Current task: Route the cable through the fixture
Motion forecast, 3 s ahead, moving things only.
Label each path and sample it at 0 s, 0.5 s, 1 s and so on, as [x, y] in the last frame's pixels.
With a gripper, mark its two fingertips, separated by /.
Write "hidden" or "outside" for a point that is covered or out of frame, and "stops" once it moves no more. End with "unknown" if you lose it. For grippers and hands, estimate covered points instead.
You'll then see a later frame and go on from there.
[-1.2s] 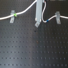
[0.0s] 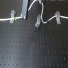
white cable: [37, 1] [37, 4] [38, 7] [38, 10] [37, 10] [35, 10] [35, 10]
robot gripper: [40, 3]/[41, 3] [40, 7]/[41, 6] [40, 10]/[40, 9] [40, 13]/[40, 13] [38, 14]/[39, 13] [36, 14]/[37, 13] [35, 14]/[36, 13]

